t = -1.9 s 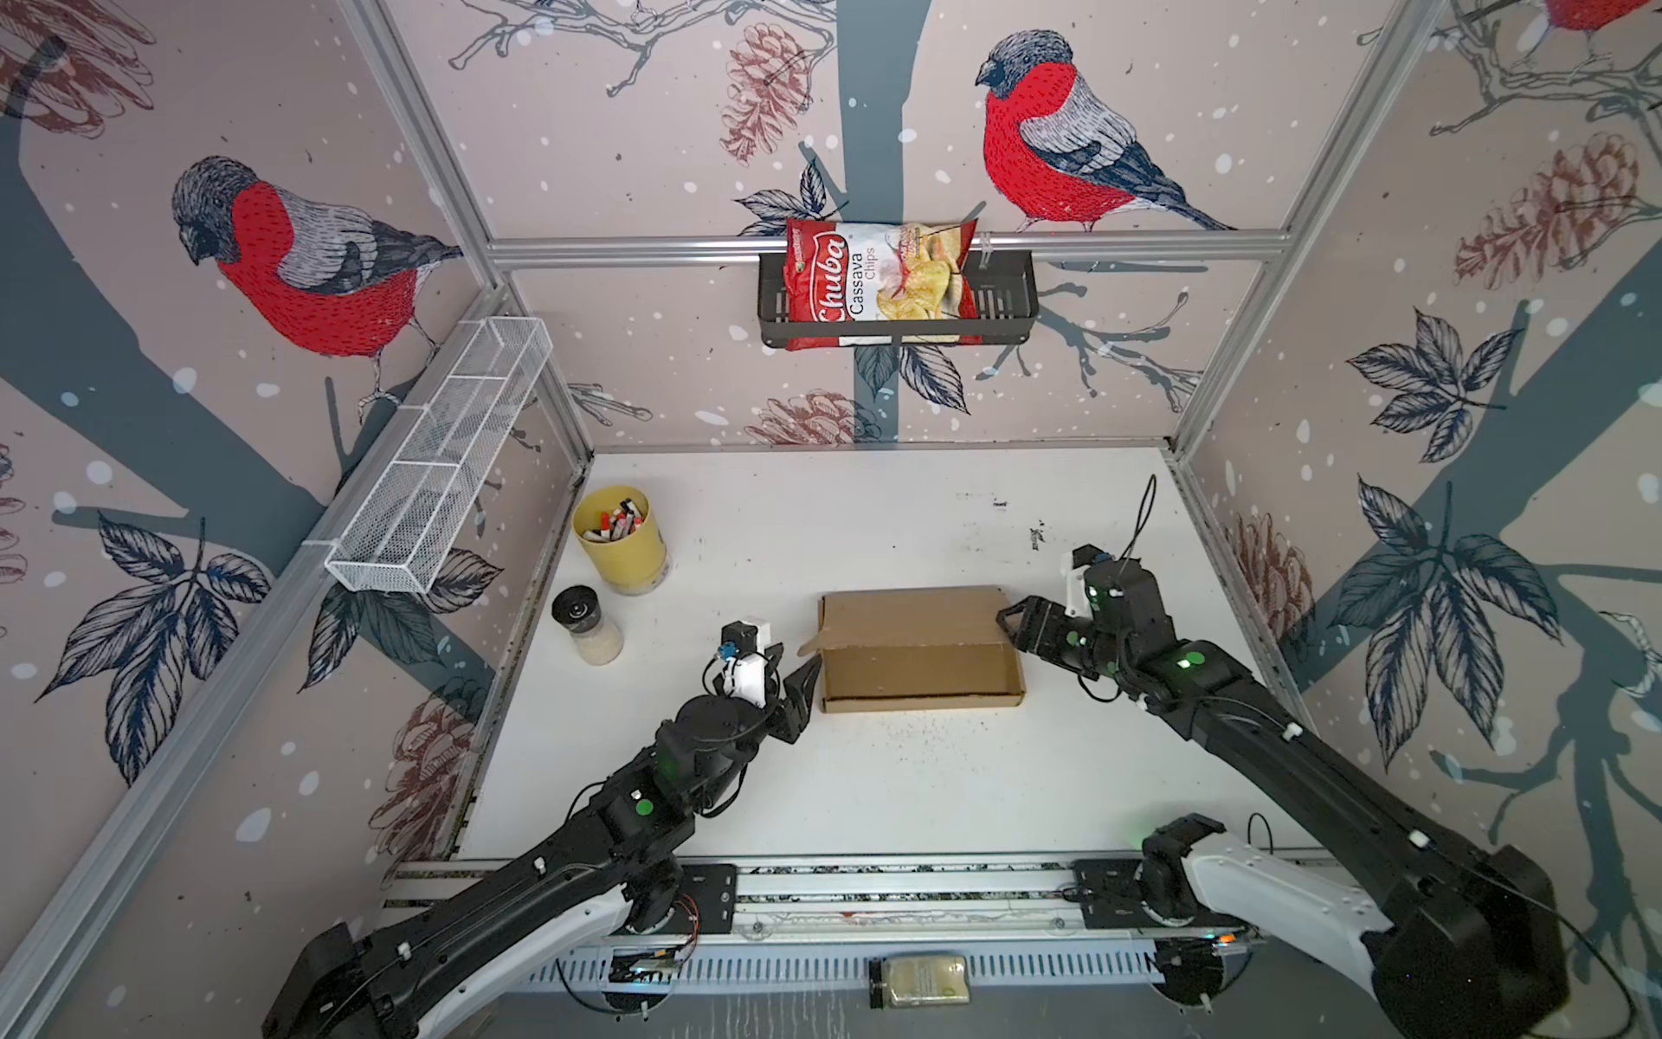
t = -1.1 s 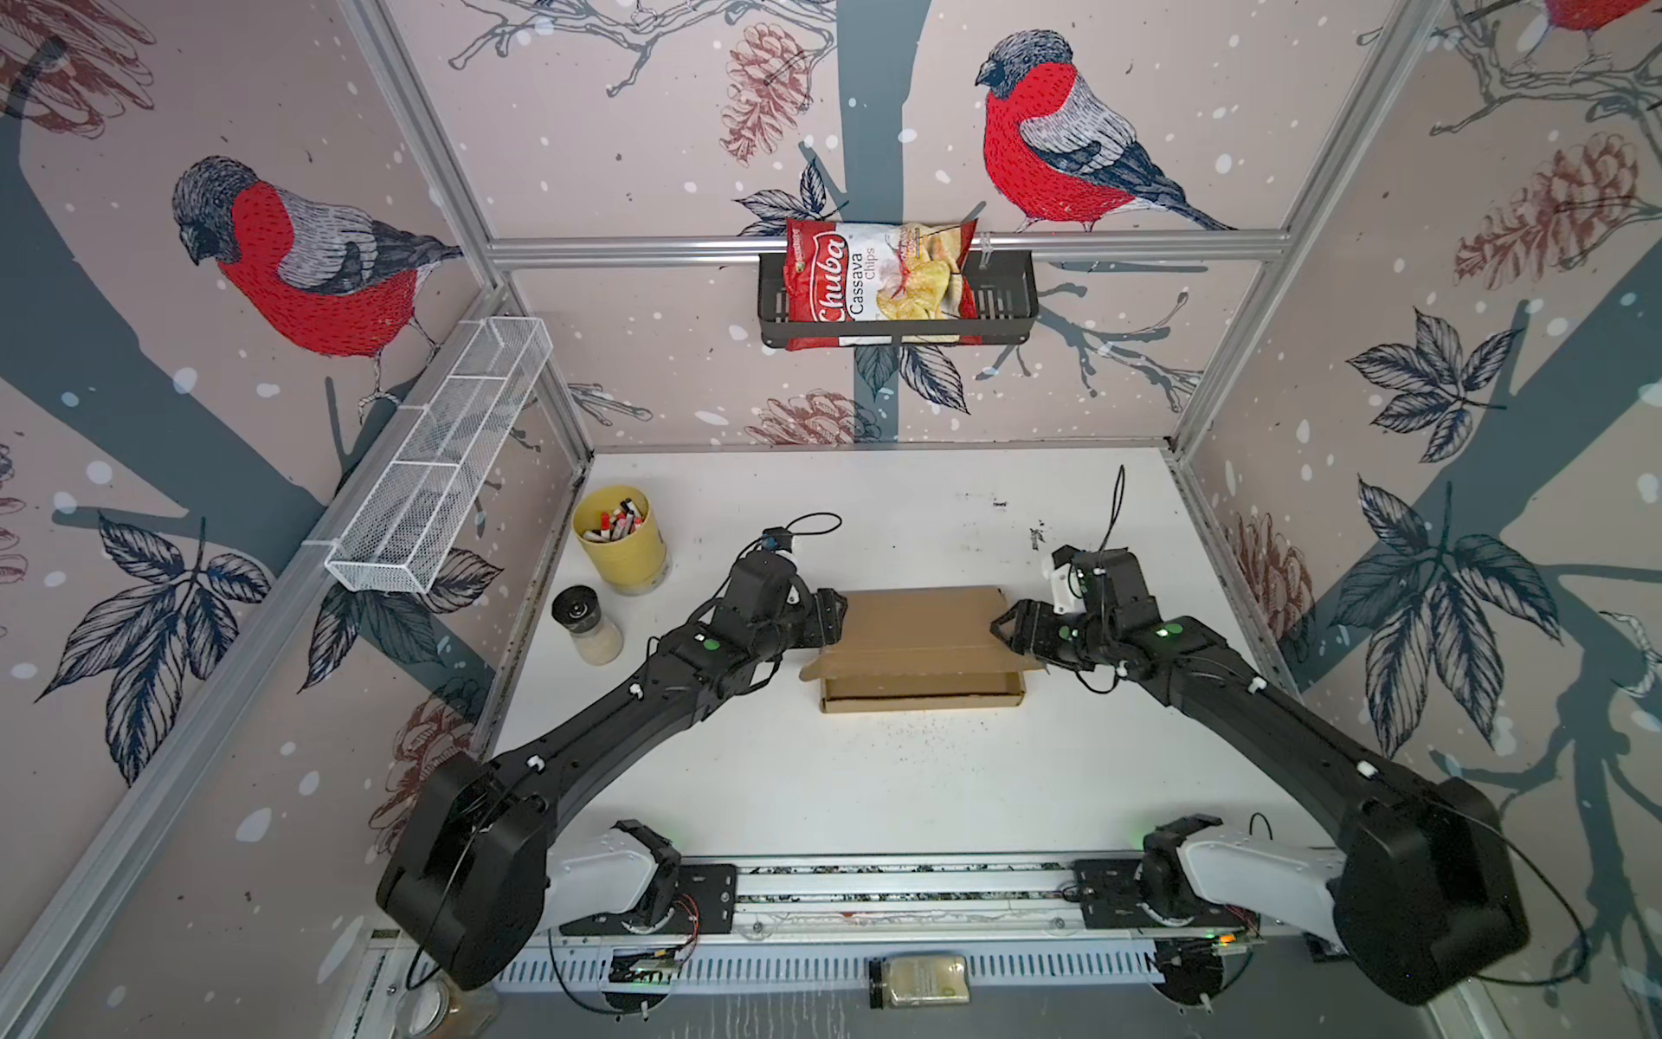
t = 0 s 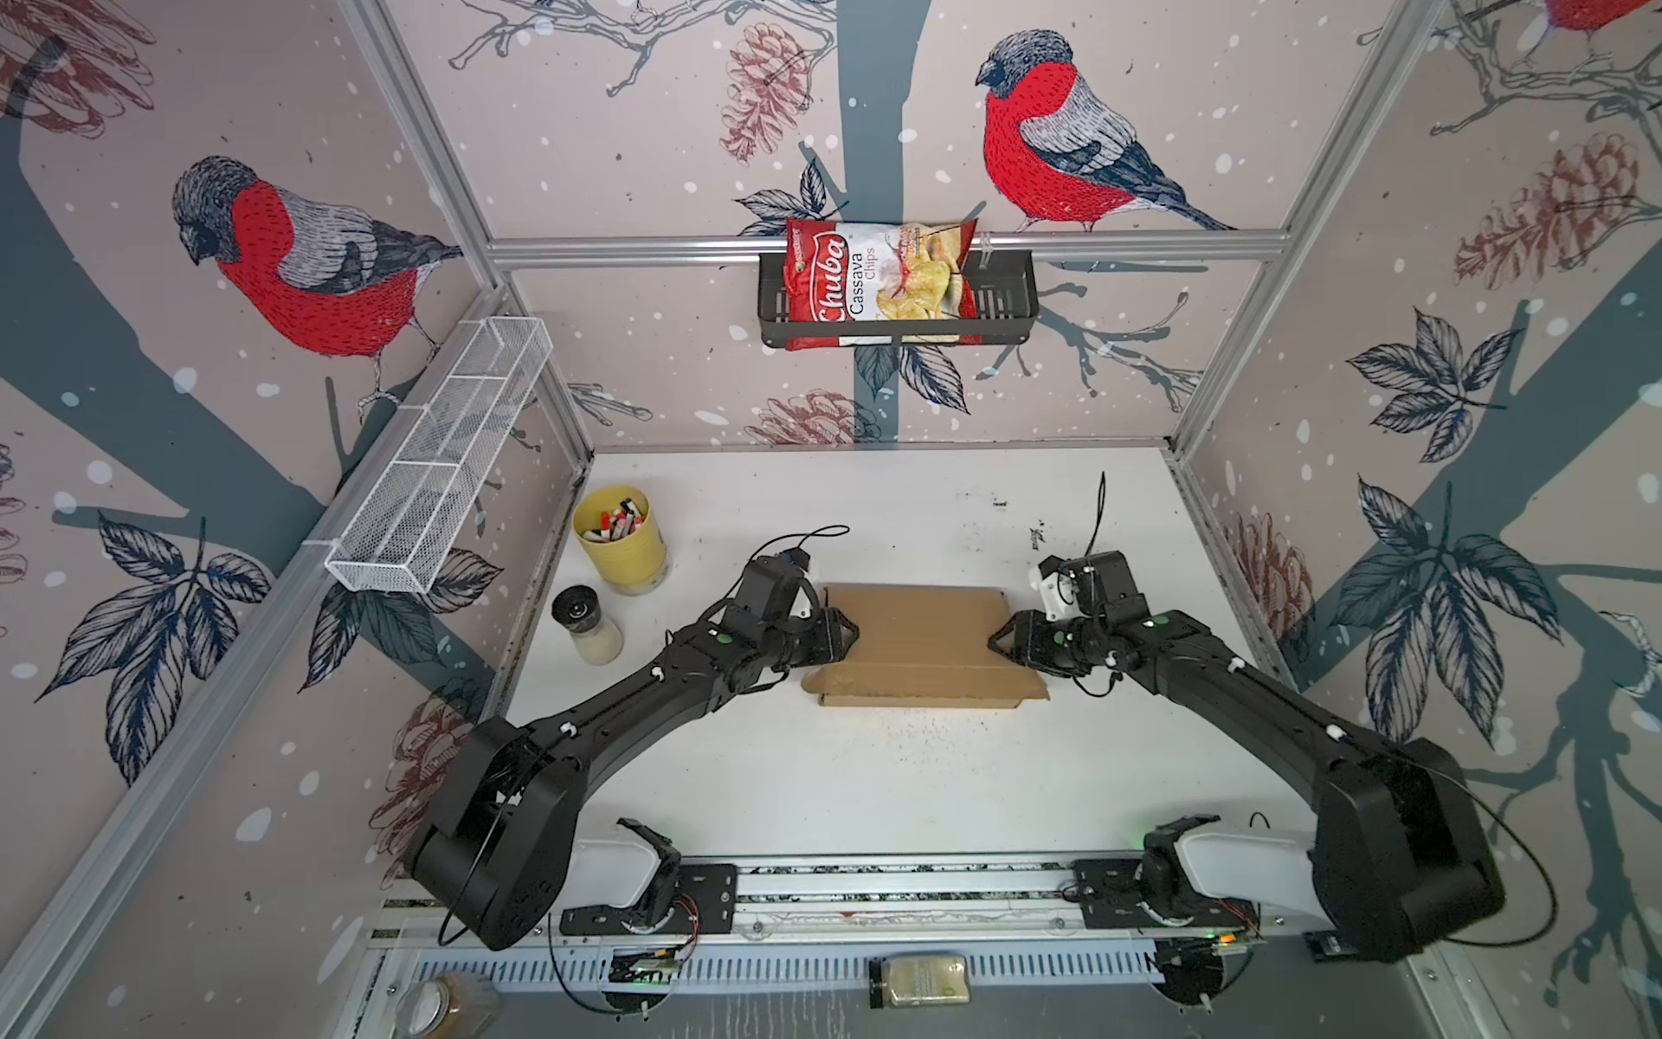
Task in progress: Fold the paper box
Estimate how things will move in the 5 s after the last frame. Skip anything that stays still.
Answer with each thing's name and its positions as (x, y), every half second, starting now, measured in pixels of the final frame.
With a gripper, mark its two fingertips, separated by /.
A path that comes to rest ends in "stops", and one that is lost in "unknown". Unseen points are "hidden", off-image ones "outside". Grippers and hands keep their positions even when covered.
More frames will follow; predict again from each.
brown cardboard box: (919, 647) (919, 655) (917, 657) (917, 662) (916, 662) (910, 664) (903, 670) (897, 666) (892, 661) (887, 654) (888, 635)
robot's left gripper: (832, 635)/(858, 631) (827, 644)/(852, 642) (810, 659)/(846, 657) (805, 654)/(844, 651) (809, 629)/(852, 623) (810, 644)/(829, 637) (807, 643)/(822, 636) (804, 644)/(819, 637) (796, 639)/(815, 630) (768, 614)/(800, 601) (807, 593)/(860, 634)
robot's right gripper: (989, 644)/(1013, 651) (992, 647)/(1014, 654) (995, 649)/(1031, 653) (999, 657)/(1033, 664) (999, 634)/(1033, 646) (994, 646)/(1029, 662) (982, 662)/(1015, 680) (957, 660)/(981, 678) (949, 654)/(963, 672) (950, 643)/(958, 660) (955, 626)/(960, 646)

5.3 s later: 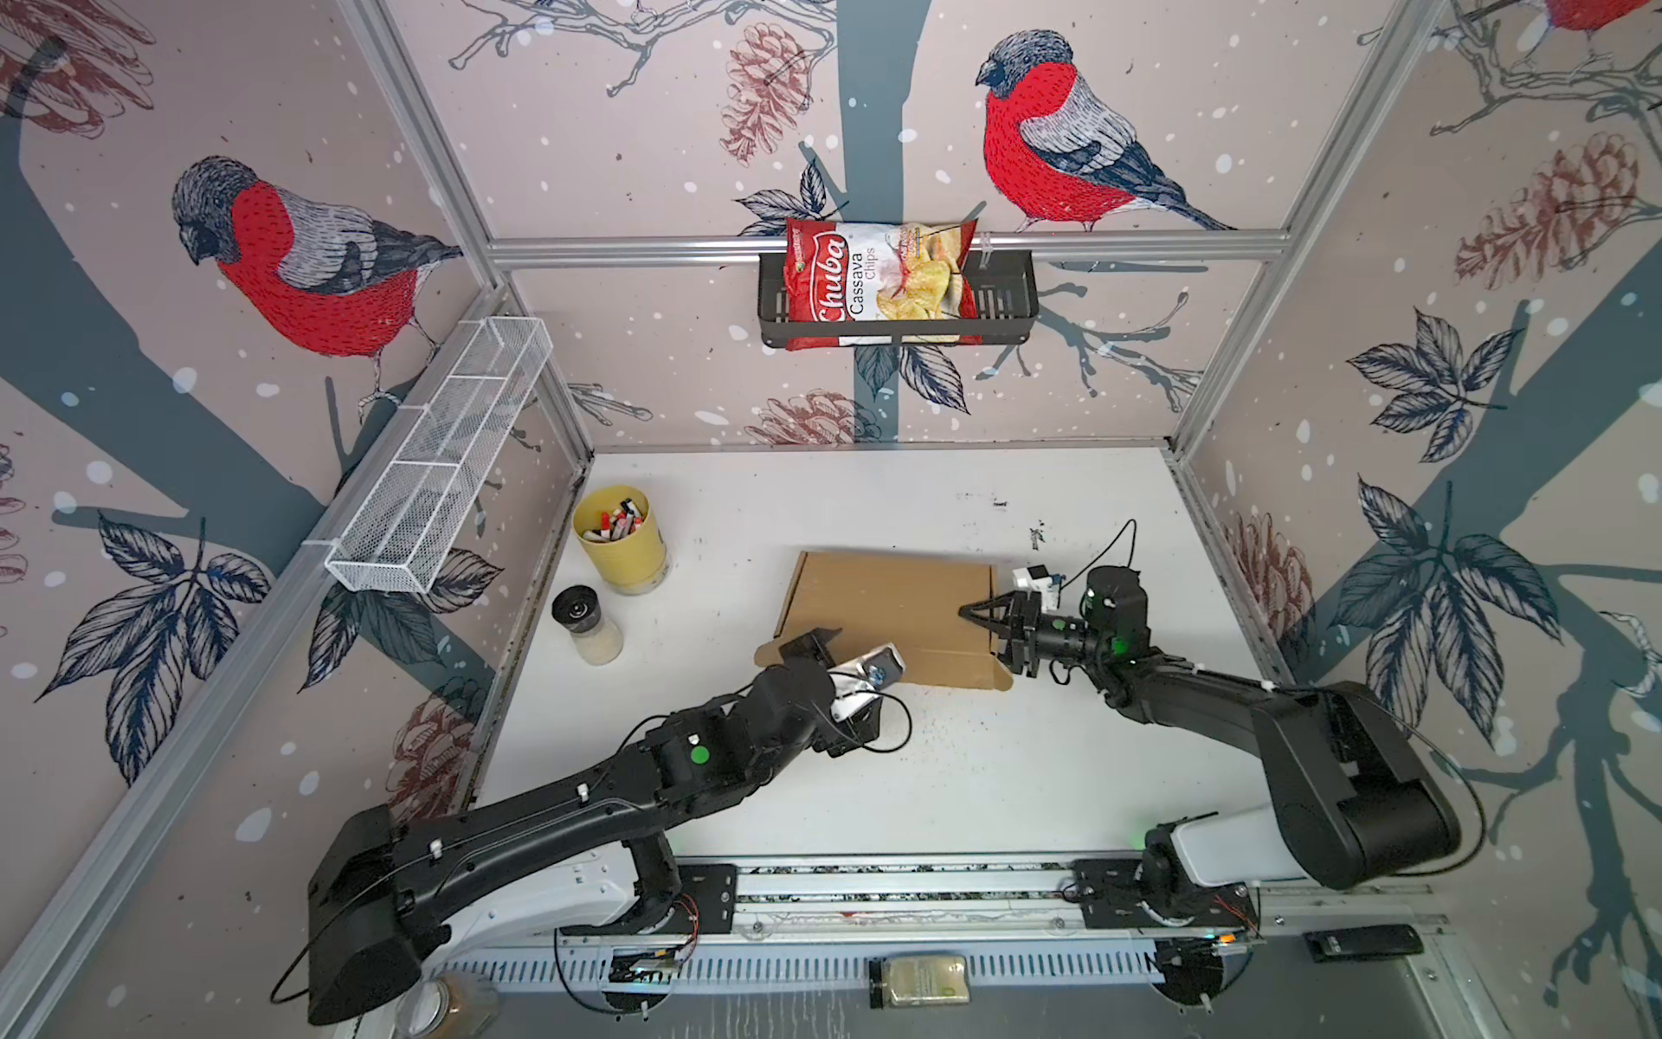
brown cardboard box: (891, 621) (888, 613) (888, 618) (888, 616) (887, 612) (889, 616) (898, 631) (907, 646) stops
robot's left gripper: (838, 629)/(876, 692) (837, 614)/(854, 670) (848, 603)/(854, 650) (859, 619)/(862, 652) (854, 617)/(857, 643) (870, 614)/(873, 641) (886, 634)/(886, 664) (890, 625)/(891, 660) (892, 599)/(895, 656) stops
robot's right gripper: (961, 611)/(964, 634) (965, 604)/(965, 628) (962, 611)/(964, 637) (961, 609)/(964, 638) (972, 600)/(976, 639) (1044, 568)/(1053, 604) (1055, 586)/(1071, 621) (1046, 598)/(1065, 630) (1054, 577)/(1078, 600) (1054, 575)/(1079, 574) (1026, 618)/(1052, 600)

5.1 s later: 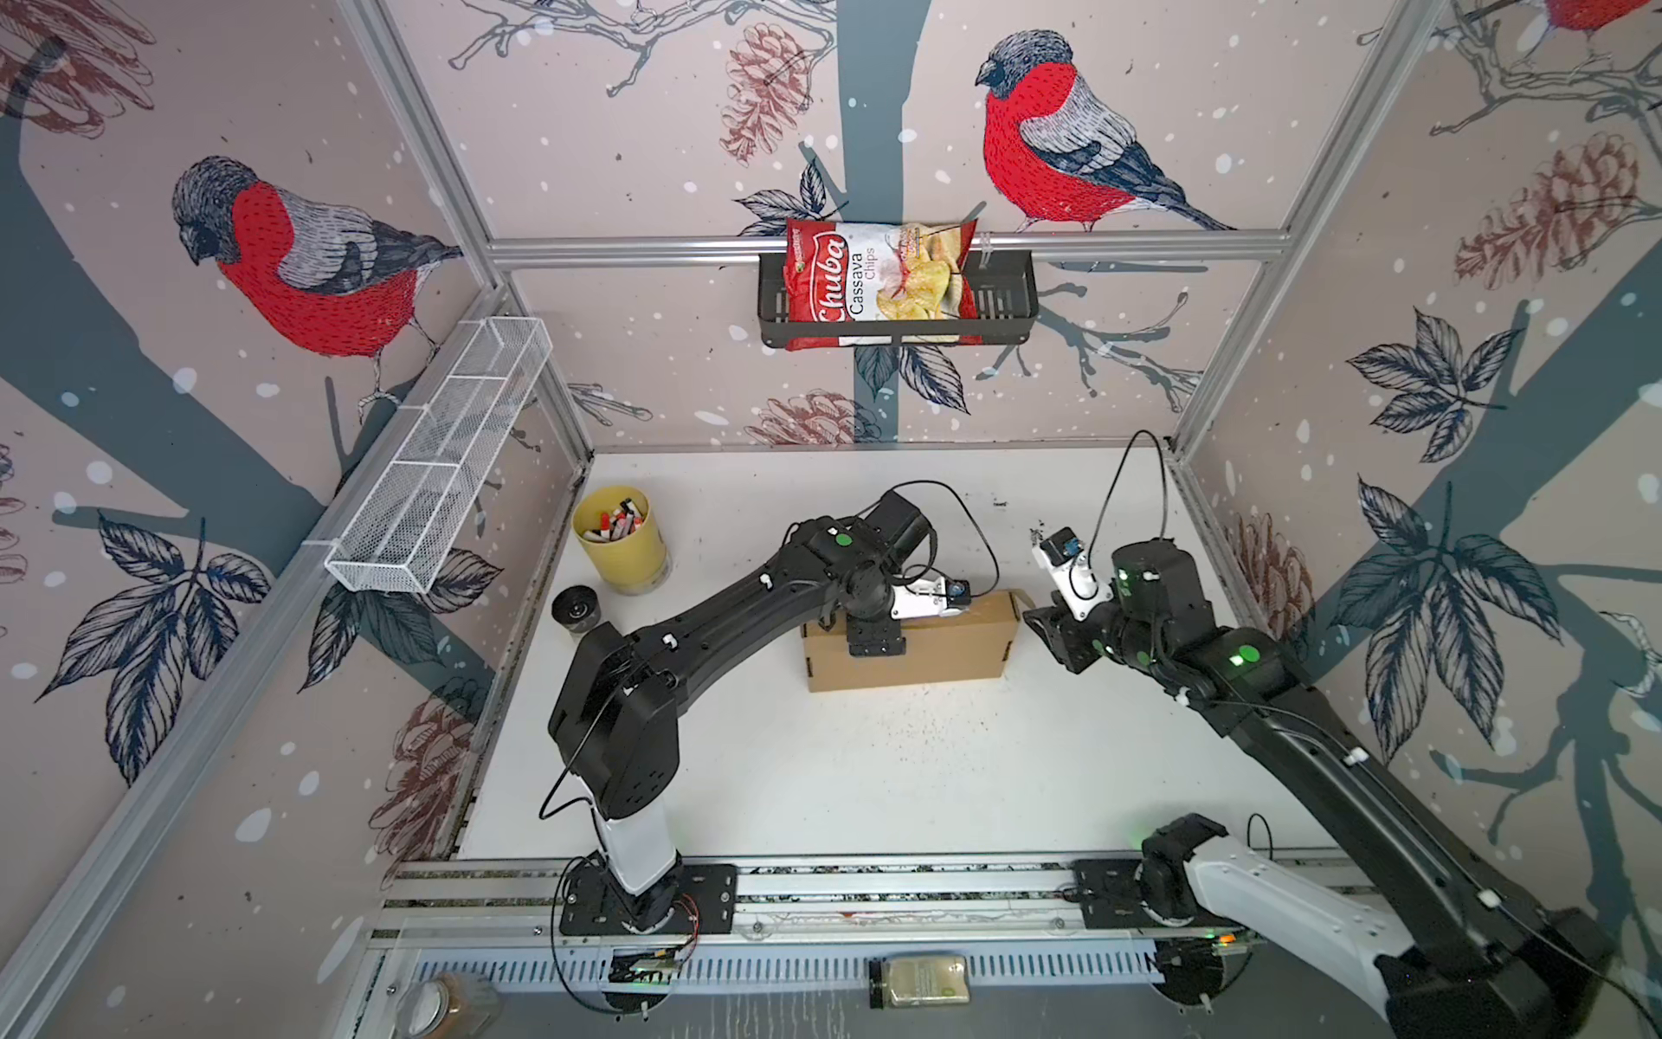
robot's left gripper: (888, 592)/(890, 646) (888, 592)/(890, 646) (890, 592)/(892, 645) (888, 589)/(892, 644) (881, 578)/(887, 645) (878, 575)/(885, 638) (878, 558)/(887, 625) (842, 514)/(872, 578) (745, 546)/(793, 575) (746, 590)/(784, 610) (768, 600)/(785, 608)
robot's right gripper: (1025, 617)/(1051, 599) (1021, 605)/(1039, 591) (1019, 605)/(1028, 598) (1018, 603)/(1019, 602) (1013, 606)/(1015, 606) (1009, 613)/(1010, 612) stops

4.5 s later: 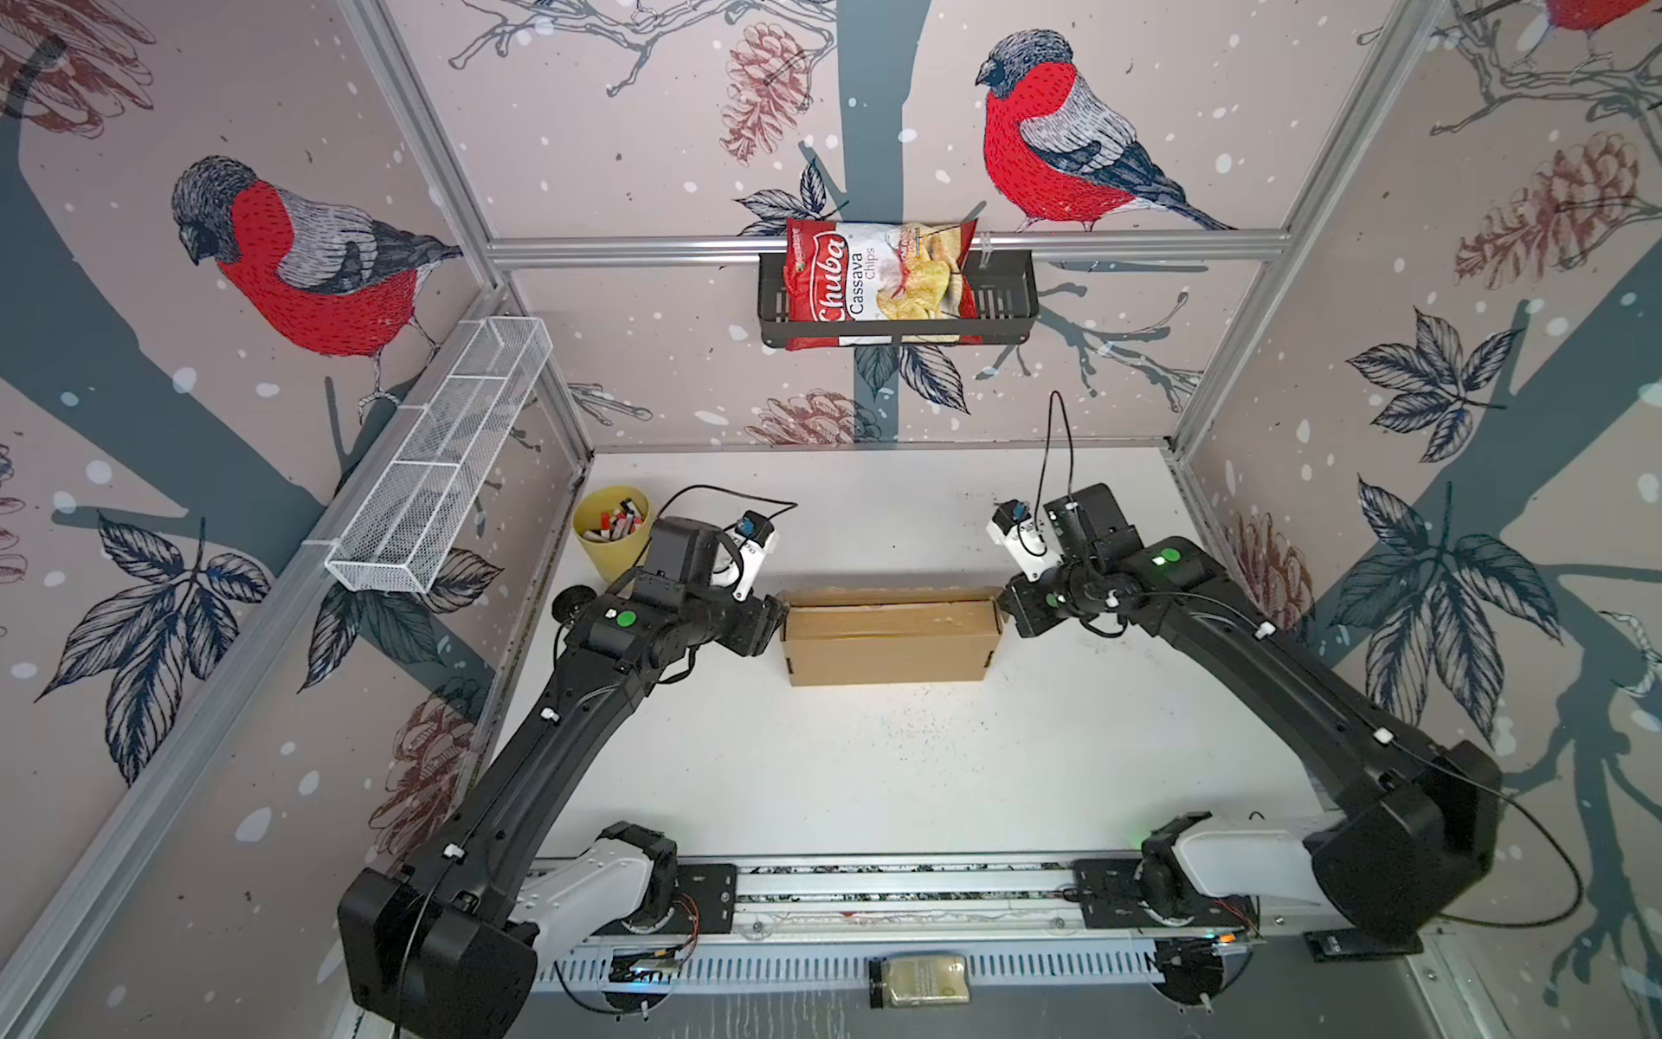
robot's left gripper: (747, 592)/(784, 612) (769, 600)/(785, 608) (782, 606)/(793, 611) (784, 602)/(794, 605) (787, 596)/(796, 600) (781, 593)/(801, 601) (760, 605)/(787, 616) (762, 593)/(778, 599) (766, 593)/(781, 599) (779, 590)/(780, 590) (782, 583)/(784, 583)

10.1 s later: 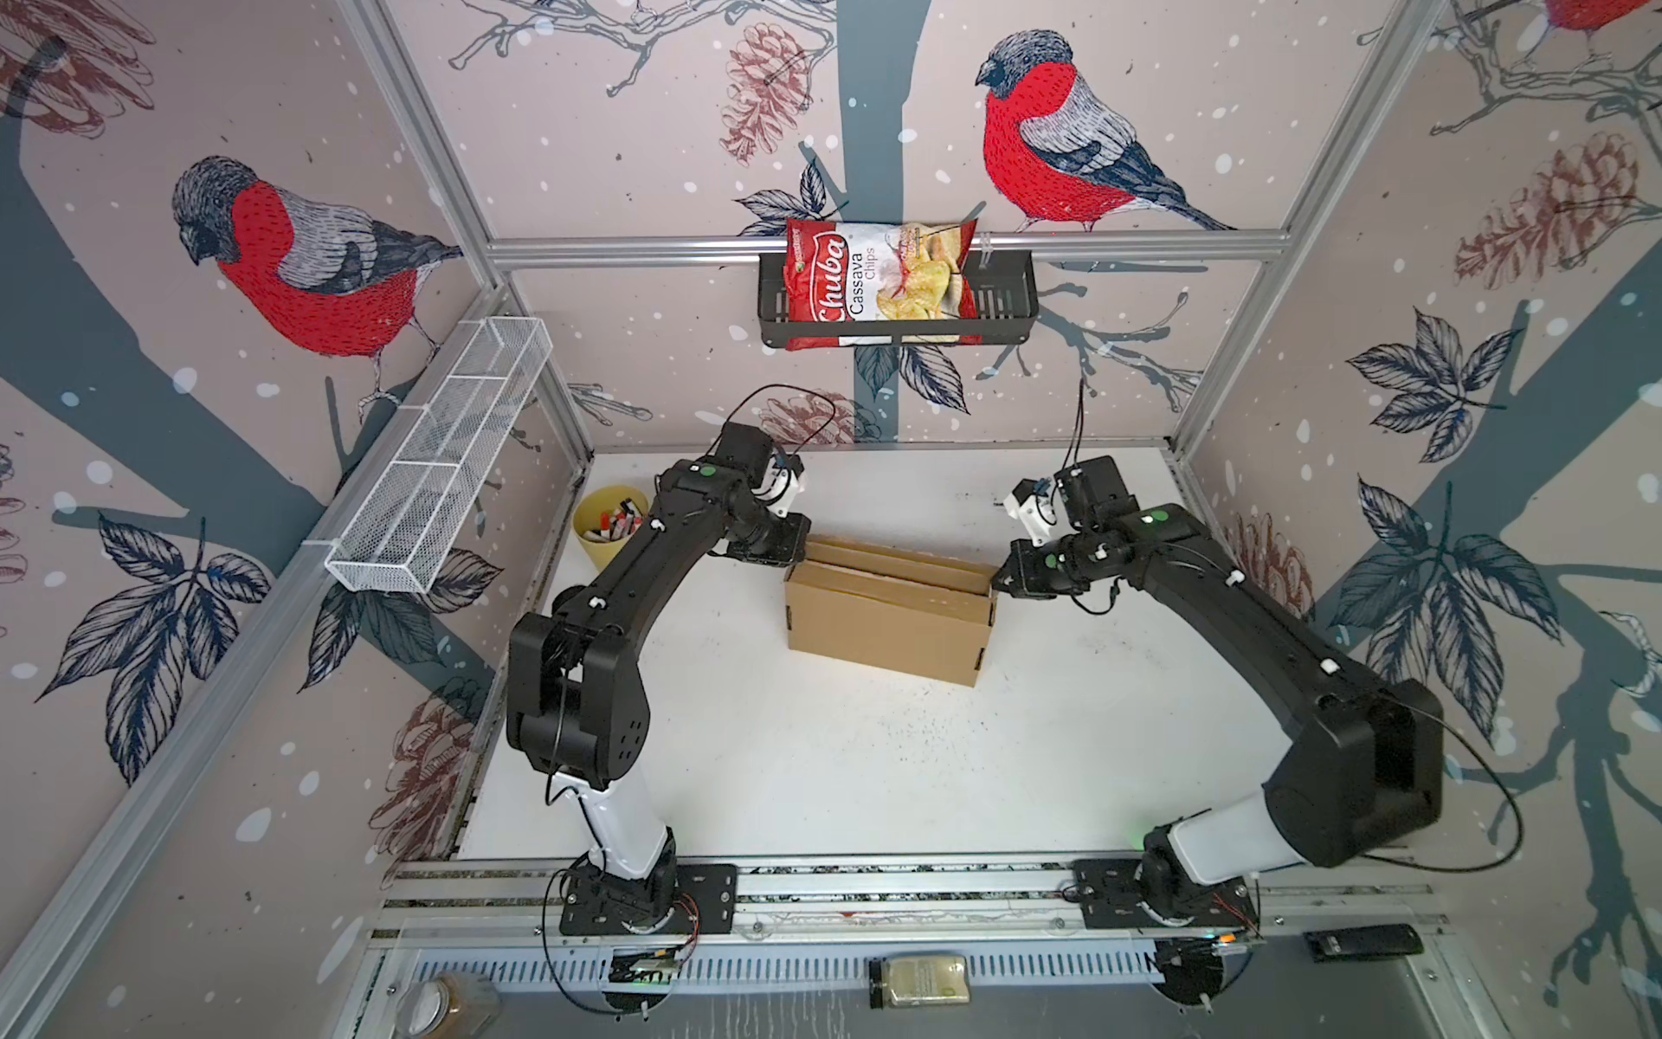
robot's right gripper: (992, 586)/(993, 586) (992, 591)/(993, 591) (993, 575)/(1014, 578) (996, 634)/(1029, 611) (978, 639)/(1012, 606) (968, 623)/(999, 587) (963, 615)/(984, 585) (982, 585)/(1011, 559) (1017, 534)/(1045, 529) (1002, 564)/(1022, 565) (996, 567)/(1005, 567)

